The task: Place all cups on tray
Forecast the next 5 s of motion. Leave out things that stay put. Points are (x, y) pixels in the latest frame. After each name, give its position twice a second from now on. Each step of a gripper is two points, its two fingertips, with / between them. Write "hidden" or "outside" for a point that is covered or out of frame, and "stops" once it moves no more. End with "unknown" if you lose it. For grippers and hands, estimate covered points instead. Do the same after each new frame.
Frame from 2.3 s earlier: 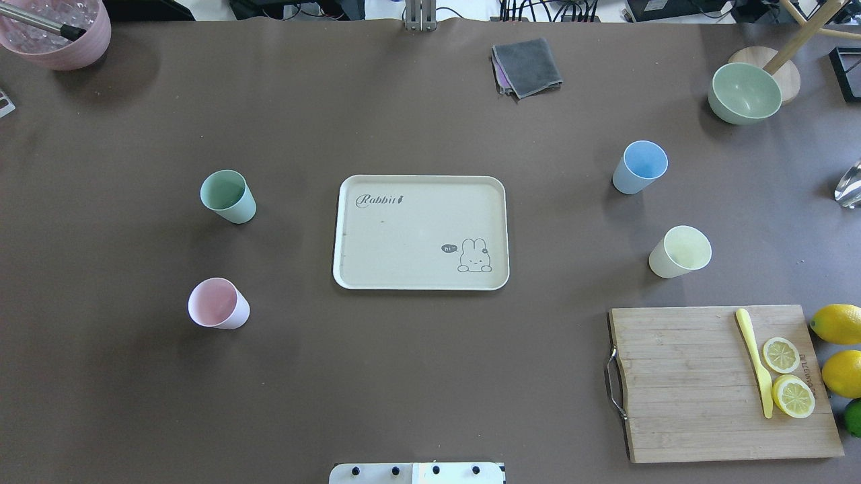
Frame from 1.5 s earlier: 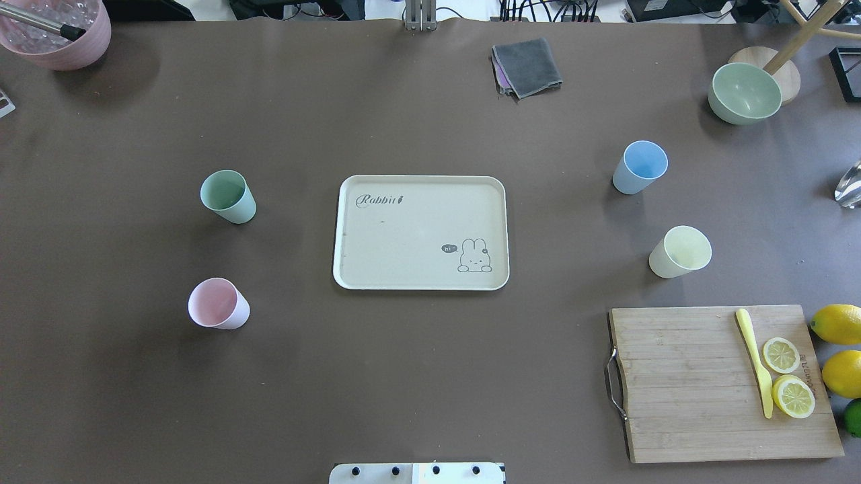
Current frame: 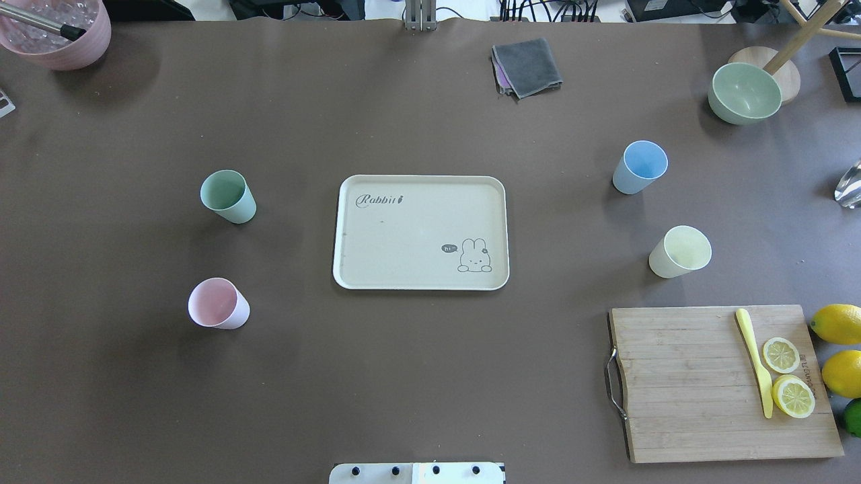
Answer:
pink cup: (219, 304) (219, 304) (219, 304) (219, 304) (219, 304) (219, 304) (219, 304) (220, 302) (223, 295) (282, 254) (338, 218)
robot's left gripper: outside outside outside (77, 169)/(126, 170) (148, 238)/(199, 238) (165, 271)/(215, 272) (169, 292)/(215, 294) (186, 305)/(215, 307) (203, 299)/(204, 299) (255, 251)/(257, 251) (318, 219)/(320, 219)
robot's right gripper: outside outside outside outside outside outside outside outside (811, 138)/outside (744, 158)/(799, 166) (709, 210)/(760, 215)

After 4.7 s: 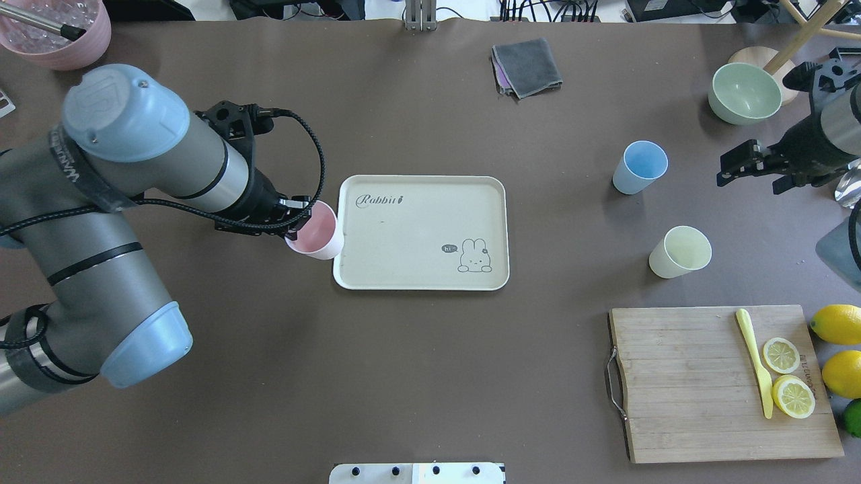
pink cup: (315, 231) (352, 209) (358, 207) (363, 219) (361, 237) (363, 254) stops
pale yellow cup: (679, 251) (679, 251) (679, 251) (678, 247) (670, 226) (645, 187) (595, 186) (525, 210) (475, 231) (471, 236) (474, 239)
robot's left gripper: (292, 234)/(293, 233) (331, 211)/(332, 210) (334, 208)/(336, 208) (345, 222)/(346, 222) (338, 237)/(340, 236) (343, 256)/(344, 256) (339, 248)/(350, 247) (284, 196)/(338, 194) (207, 122)/(264, 129) (176, 120)/(229, 130) (164, 142)/(214, 151)
robot's right gripper: (720, 181)/(773, 188) (699, 239)/(749, 243) (678, 266)/(726, 270) (681, 259)/(700, 261) (693, 231)/(695, 232) (668, 189)/(670, 190) (618, 189)/(620, 190) (545, 211)/(546, 211) (491, 234)/(493, 235) (488, 238)/(490, 239) (487, 233)/(500, 235)

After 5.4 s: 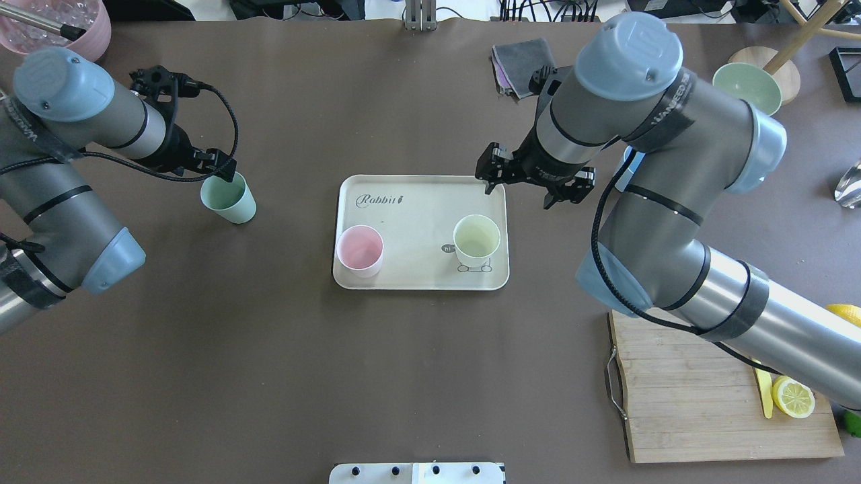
green cup: (229, 196) (229, 196) (237, 171) (261, 145) (280, 139) (298, 139) (315, 147) (346, 164) (362, 172) (369, 184) (369, 186)
blue cup: (640, 167) (640, 167) (640, 167) (640, 167) (640, 167) (634, 165) (617, 162) (594, 133) (563, 128) (525, 145) (490, 160)
robot's left gripper: (183, 169)/(229, 175) (199, 189)/(227, 193) (209, 177)/(211, 177) (245, 139)/(246, 139) (266, 133)/(267, 133) (277, 134)/(279, 134) (303, 150)/(304, 150) (333, 169)/(334, 169) (345, 171)/(347, 171) (351, 185)/(354, 184) (329, 161)/(360, 161)
robot's right gripper: (490, 193)/(538, 205) (539, 135)/(596, 150) (632, 109)/(690, 116) (662, 137)/(716, 137) (654, 160)/(702, 159) (637, 175)/(674, 175) (628, 162)/(630, 162) (613, 133)/(615, 133) (572, 135)/(573, 135) (541, 150)/(543, 150) (510, 163)/(512, 163)

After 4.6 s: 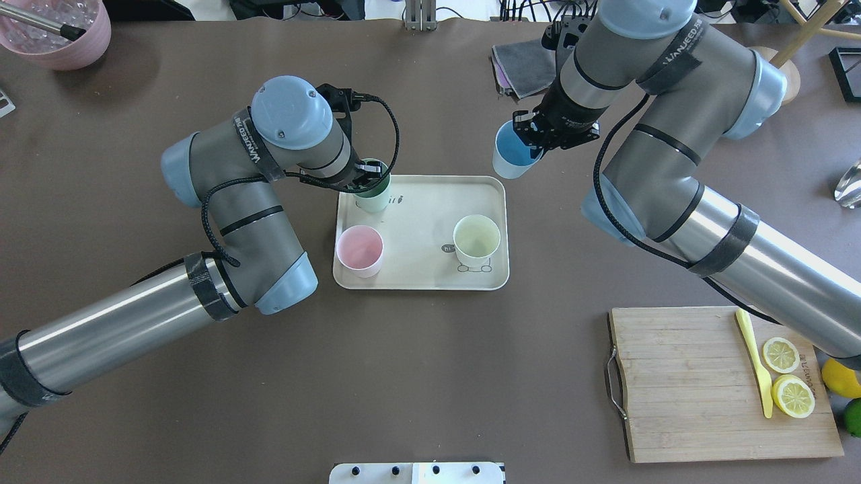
blue cup: (517, 149) (483, 163) (470, 188) stops
robot's left gripper: (351, 186)/(356, 186) (314, 146)/(354, 148) (259, 104)/(311, 105) (235, 95)/(288, 96) (189, 79)/(243, 82) (127, 86)/(180, 94) (56, 100)/(110, 109) outside outside outside outside
robot's right gripper: (535, 153)/(537, 153) (502, 166)/(504, 166) (489, 190)/(491, 190) (477, 184)/(497, 187) (484, 130)/(537, 142) (575, 100)/(631, 109) (685, 105)/(744, 109) (830, 119)/outside outside outside outside

